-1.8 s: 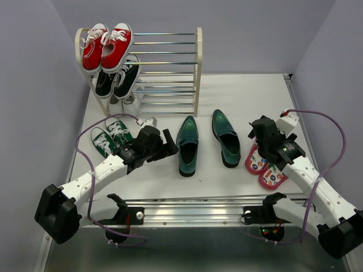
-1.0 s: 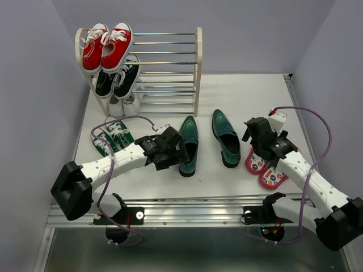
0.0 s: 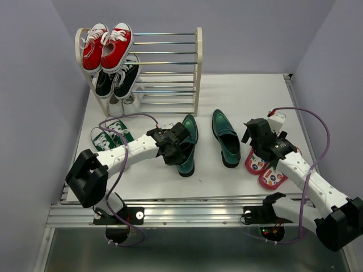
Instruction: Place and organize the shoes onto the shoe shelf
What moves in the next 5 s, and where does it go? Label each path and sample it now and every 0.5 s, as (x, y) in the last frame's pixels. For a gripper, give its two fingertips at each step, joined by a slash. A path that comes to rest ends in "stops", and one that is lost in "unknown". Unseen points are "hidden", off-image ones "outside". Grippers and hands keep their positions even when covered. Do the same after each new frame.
green leather loafer: (187, 146) (179, 147) (176, 130) (170, 122) (165, 113) (165, 106) (162, 100) (160, 96) (159, 96) stops
robot's left gripper: (178, 164)/(179, 163) (169, 163)/(170, 163) (165, 150)/(166, 149) (158, 142)/(159, 142) (155, 131)/(156, 131) (155, 122)/(156, 122) (153, 116)/(154, 116) (151, 113)/(152, 113) (150, 111)/(151, 111) stops

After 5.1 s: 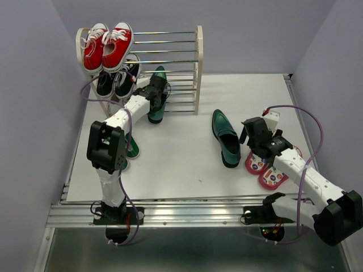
green leather loafer: (226, 139) (226, 139) (226, 139) (226, 139) (226, 139) (226, 139) (226, 139) (226, 139) (222, 140) (208, 136) (195, 124)
robot's left gripper: (150, 110)/(151, 109) (148, 108)/(149, 108) (149, 106)/(149, 106) (146, 106)/(152, 103) (144, 106)/(156, 100) (145, 110)/(160, 103) (132, 131)/(148, 122) (129, 141)/(146, 133) (128, 143)/(145, 135) stops
robot's right gripper: (247, 137)/(267, 144) (247, 137)/(267, 143) (247, 136)/(267, 143) (247, 136)/(267, 143) (246, 136)/(266, 143) (240, 138)/(260, 143) (234, 146)/(253, 152) (233, 152)/(248, 158) (238, 154)/(238, 154) (223, 153)/(223, 153) (207, 140)/(207, 140)

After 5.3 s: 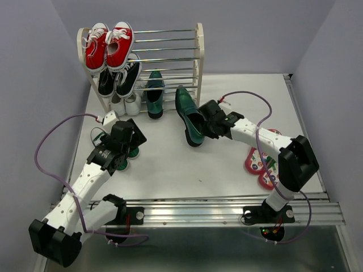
green leather loafer: (190, 116) (183, 107) (178, 100) (176, 95) (175, 91) (174, 91) (175, 91) (175, 91) stops
robot's left gripper: (124, 145)/(141, 135) (122, 146)/(139, 135) (122, 145)/(138, 134) (122, 147)/(139, 135) (122, 147)/(139, 135) (122, 147)/(139, 135) (122, 147)/(139, 135) (123, 147)/(139, 136) (122, 147)/(139, 135) (123, 150)/(139, 138) (125, 156)/(140, 143)
robot's right gripper: (204, 132)/(204, 132) (195, 122)/(195, 122) (189, 116)/(189, 117) (186, 112)/(187, 112) (185, 108)/(185, 109) (183, 105)/(184, 106) (184, 104)/(185, 105) (181, 97)/(187, 102) (178, 96)/(188, 104) (177, 101)/(194, 108) (188, 128)/(206, 129)

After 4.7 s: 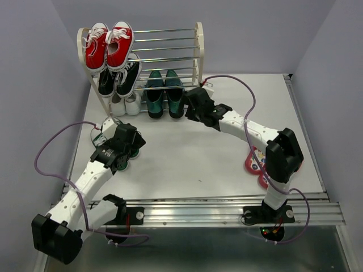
pink patterned flip-flop: (264, 152) (264, 152) (264, 152) (264, 152) (264, 152) (261, 150) (231, 156) (207, 161) stops
robot's left gripper: (124, 152)/(139, 140) (124, 157)/(138, 144) (125, 156)/(140, 143) (127, 154)/(142, 142) (127, 153)/(142, 141) (127, 152)/(142, 139) (128, 150)/(143, 138) (133, 148)/(148, 137) (166, 158)/(183, 156) (186, 157)/(203, 158) (193, 159)/(204, 161)
robot's right gripper: (178, 110)/(196, 115) (193, 129)/(212, 129) (240, 129)/(257, 139) (250, 136)/(266, 147) (257, 142)/(264, 146) (257, 141)/(258, 141) (219, 148)/(219, 148) (191, 147)/(204, 148) (219, 123)/(237, 130) (232, 126)/(251, 133) (235, 126)/(254, 134)

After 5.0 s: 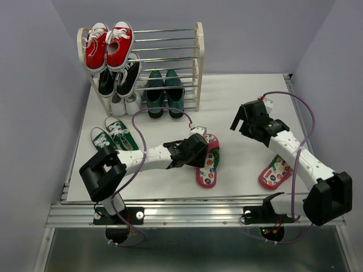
pink patterned flip-flop: (207, 161) (208, 159) (199, 150) (190, 134) (180, 114) (171, 96) (168, 89) (163, 79) (162, 72) (162, 68) (161, 68)
robot's left gripper: (193, 159)/(204, 161) (199, 160)/(199, 160) (193, 147)/(193, 147) (185, 131)/(185, 131) (174, 112)/(174, 112) (166, 93)/(166, 93) (161, 85)/(161, 85) (157, 76)/(157, 76) (157, 72)/(157, 72) (155, 65)/(155, 65) (154, 66)/(154, 66)
robot's right gripper: (235, 126)/(254, 134) (238, 128)/(257, 136) (238, 128)/(257, 134) (238, 127)/(257, 134) (224, 120)/(242, 124) (211, 117)/(225, 117) (211, 117)/(226, 116) (212, 115)/(228, 115) (213, 112)/(228, 113) (214, 110)/(229, 111) (215, 109)/(231, 110)

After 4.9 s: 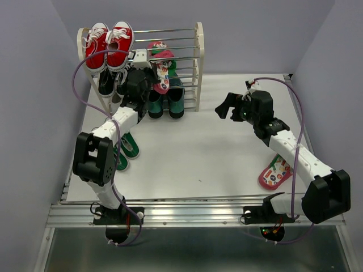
pink patterned flip-flop: (281, 167) (281, 167) (281, 167) (281, 167) (281, 167) (281, 167) (281, 167) (281, 162) (254, 147) (228, 137) (223, 135)
robot's left gripper: (155, 65)/(155, 65) (155, 65)/(155, 65) (150, 67)/(160, 67) (144, 69)/(161, 67) (143, 76)/(161, 74) (154, 89)/(171, 88) (169, 106)/(186, 107) (168, 110)/(185, 111) (164, 114)/(181, 114) (160, 118)/(177, 117) (159, 120)/(176, 118)
robot's right gripper: (215, 109)/(231, 110) (215, 109)/(231, 110) (218, 107)/(234, 108) (219, 109)/(236, 110) (229, 115)/(247, 120) (251, 136)/(269, 146) (270, 153)/(286, 167) (282, 153)/(282, 153) (253, 138)/(253, 138) (217, 131)/(220, 131) (218, 127)/(235, 127)

